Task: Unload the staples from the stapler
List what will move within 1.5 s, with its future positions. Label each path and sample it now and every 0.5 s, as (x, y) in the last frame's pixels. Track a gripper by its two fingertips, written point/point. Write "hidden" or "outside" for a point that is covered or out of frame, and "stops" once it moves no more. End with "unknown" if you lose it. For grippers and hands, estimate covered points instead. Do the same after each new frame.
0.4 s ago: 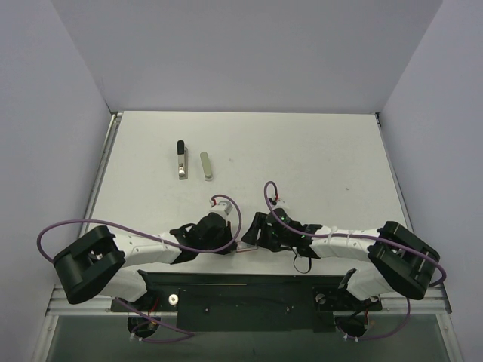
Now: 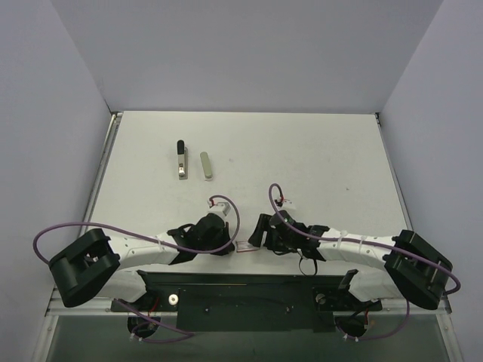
robot's left gripper: (233, 247)/(233, 247) (221, 246)/(221, 246) (203, 226)/(221, 228) (191, 221)/(212, 222)
robot's right gripper: (250, 240)/(267, 243) (264, 231)/(290, 234) (278, 226)/(307, 227) (288, 218)/(319, 219)

